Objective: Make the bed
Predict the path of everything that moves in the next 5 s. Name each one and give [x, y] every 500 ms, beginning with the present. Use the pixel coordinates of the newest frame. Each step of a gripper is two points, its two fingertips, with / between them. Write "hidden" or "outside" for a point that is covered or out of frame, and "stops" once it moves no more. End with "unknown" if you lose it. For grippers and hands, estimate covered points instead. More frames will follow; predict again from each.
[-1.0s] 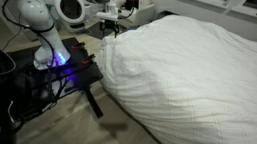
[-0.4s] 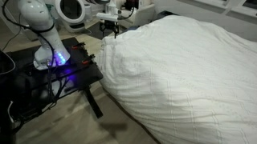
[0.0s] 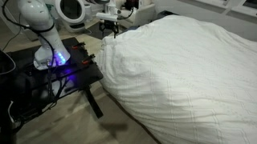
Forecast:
gripper: [115, 38]/[104, 36] [109, 37]/[98, 37] [106, 37]/[96, 39] [109, 37]/[100, 40] [109, 40]/[101, 44] [113, 43]/[107, 47] [114, 48]/[110, 50] [108, 52]/[107, 52] [105, 49]/[104, 49] [104, 44]/[103, 44] [103, 40]/[102, 40]

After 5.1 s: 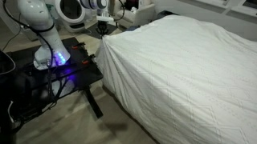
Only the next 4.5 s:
gripper: [102, 39]/[102, 39] [102, 35]/[102, 35] [102, 33]/[102, 33] [94, 31]/[90, 31] [93, 29]/[84, 29] [101, 27]/[92, 29] [111, 25]/[102, 28] [117, 24]/[108, 26] [120, 24]/[112, 26] [120, 24]/[112, 26]

